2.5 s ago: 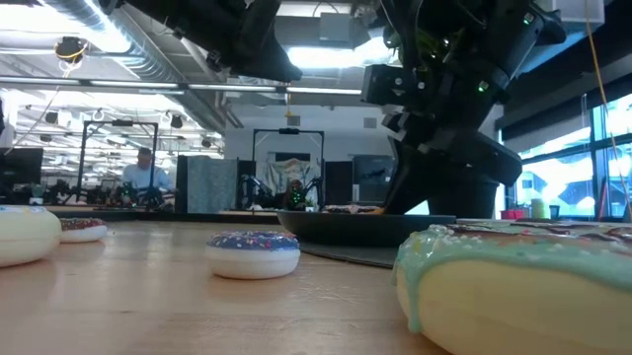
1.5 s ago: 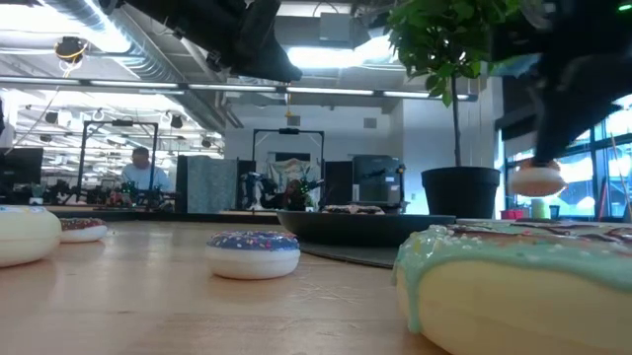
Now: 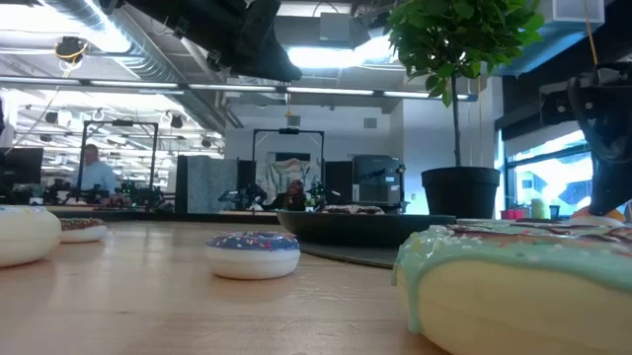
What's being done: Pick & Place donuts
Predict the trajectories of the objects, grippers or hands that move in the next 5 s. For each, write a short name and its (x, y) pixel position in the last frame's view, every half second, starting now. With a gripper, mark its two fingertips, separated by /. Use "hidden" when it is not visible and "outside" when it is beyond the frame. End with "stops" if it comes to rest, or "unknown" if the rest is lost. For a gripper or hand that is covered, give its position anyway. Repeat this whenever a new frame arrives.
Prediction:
small blue sprinkled donut: (253, 254) (253, 254) (253, 254) (253, 254) (253, 254) (253, 254) (253, 253) (254, 251) (296, 209) (358, 140) (357, 126)
robot's left gripper: (293, 79)/(300, 78) (293, 79)/(300, 78) (295, 98)/(299, 94) (285, 84)/(278, 68) (291, 73)/(273, 49) (271, 190)/(252, 173) (268, 232)/(249, 219) (267, 248)/(255, 242) (307, 165)/(306, 164) (353, 120)/(353, 120) (351, 116)/(351, 116)
robot's right gripper: (600, 212)/(600, 212) (600, 216)/(598, 205) (544, 172)/(538, 167) (460, 120)/(442, 124) (442, 124)/(428, 127) (440, 125)/(427, 128) (440, 125)/(427, 128) (440, 126)/(426, 128) (437, 124)/(424, 127) (383, 107)/(385, 107) (366, 100)/(371, 100)

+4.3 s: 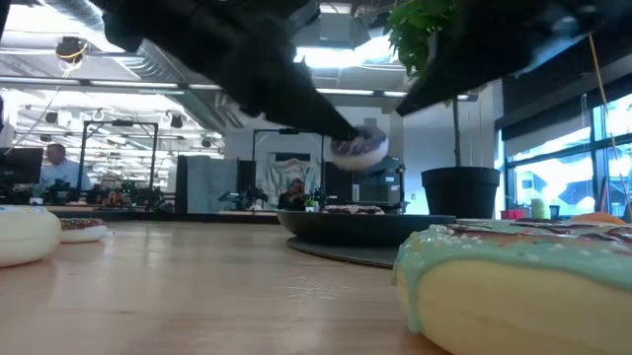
small blue sprinkled donut: (358, 149) (357, 127) (359, 124) (361, 120) (365, 124) (403, 142) (505, 150) (559, 177) (554, 199) (549, 222) (548, 227)
robot's left gripper: (353, 137)/(353, 137) (350, 118)/(350, 118) (354, 110)/(354, 110) (355, 109)/(355, 109) (353, 109)/(357, 109) (349, 93)/(359, 92) (346, 99)/(355, 100) (347, 101)/(355, 101) (351, 103)/(359, 103) (352, 104)/(360, 103) (345, 114)/(352, 114)
robot's right gripper: (404, 109)/(398, 112) (371, 99)/(375, 98) (365, 102)/(370, 102) (367, 104)/(368, 104) (368, 103)/(368, 103) (403, 140)/(403, 140) (507, 121)/(507, 121) (558, 164)/(558, 164) (555, 206)/(555, 206) (548, 204)/(549, 205) (533, 186)/(535, 188)

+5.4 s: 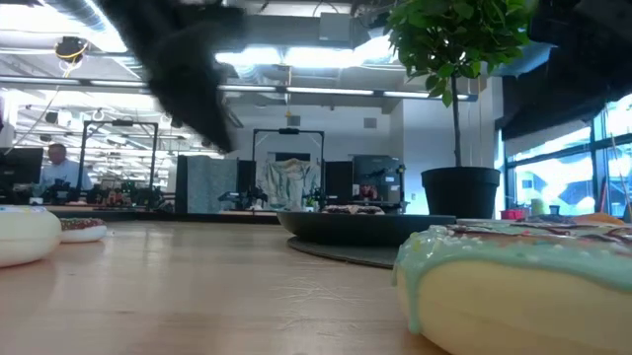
small chocolate sprinkled donut: (78, 230) (78, 230) (78, 230) (125, 211) (214, 147) (315, 68) (335, 76) (338, 87) stops
robot's left gripper: (229, 151)/(233, 150) (90, 211)/(94, 215) (77, 217)/(80, 220) (73, 225)/(74, 228) (236, 144)/(236, 144) (322, 45)/(322, 45) (332, 85)/(332, 85) stops
robot's right gripper: (508, 129)/(509, 133) (504, 125)/(505, 129) (504, 126)/(505, 129) (504, 126)/(505, 129) (473, 86)/(474, 90) (406, 53)/(413, 60) (366, 45)/(371, 47) (336, 67)/(346, 61) (340, 71)/(350, 66) stops

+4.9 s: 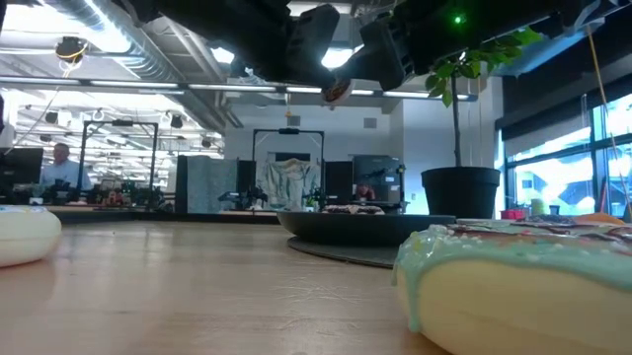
small chocolate sprinkled donut: (336, 86) (336, 86) (337, 87) (338, 88) (342, 90) (360, 96) (418, 116) (496, 160) (546, 191) (553, 202) (561, 213)
robot's left gripper: (332, 83)/(333, 83) (333, 82)/(333, 82) (333, 82)/(333, 82) (333, 82)/(334, 82) (332, 81)/(334, 82) (314, 71)/(327, 74) (321, 53)/(333, 53) stops
robot's right gripper: (339, 70)/(350, 65) (342, 70)/(348, 67) (343, 69)/(347, 68) (349, 78)/(352, 77) (351, 77)/(351, 77) (362, 71)/(362, 71) (441, 101)/(441, 101) (539, 134)/(540, 134) (558, 186)/(558, 186) (571, 200)/(571, 201) (572, 200)/(573, 204)

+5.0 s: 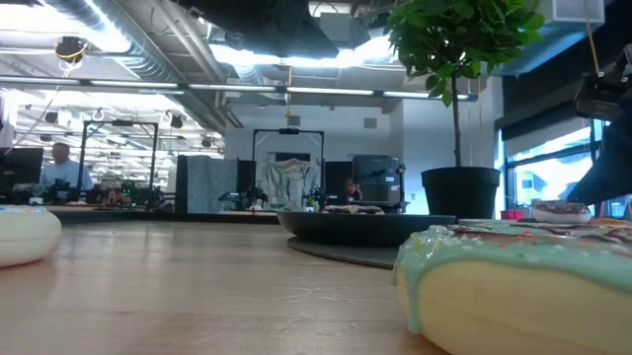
large white-frosted donut: (5, 236) (5, 236) (5, 236) (5, 236) (5, 236) (6, 236) (47, 215) (150, 159) (219, 149) (264, 169) (309, 189)
robot's left gripper: (325, 56)/(336, 56) (308, 78)/(316, 75) (126, 155)/(107, 139) (52, 175)/(11, 164) (28, 213)/outside (29, 221)/outside (27, 221)/outside (80, 189)/(79, 188) (284, 123)/(285, 123) (314, 174)/(315, 174) (312, 194)/(313, 193)
robot's right gripper: (572, 200)/(573, 204) (561, 174)/(562, 179) (545, 148)/(548, 155) stops

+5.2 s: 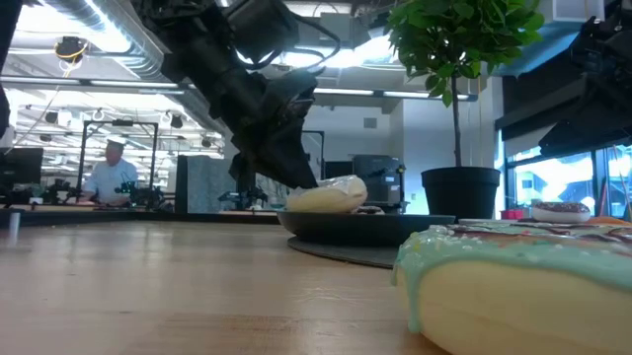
large white-frosted donut: (327, 197) (327, 197) (328, 203) (330, 212) stops
robot's left gripper: (313, 194)/(314, 193) (312, 194)/(315, 191) (309, 196)/(318, 189) (292, 145)/(298, 132) (65, 199)/(47, 195) outside outside outside outside (66, 159)/(63, 159) (314, 48)/(314, 47)
robot's right gripper: (543, 144)/(545, 151) (543, 144)/(545, 151) (543, 144)/(545, 151) (544, 146)/(546, 152) (545, 146)/(547, 153) (544, 145)/(546, 152) (544, 145)/(546, 152) (544, 145)/(546, 152) (545, 145)/(546, 152) (538, 137)/(540, 145) (533, 126)/(533, 135)

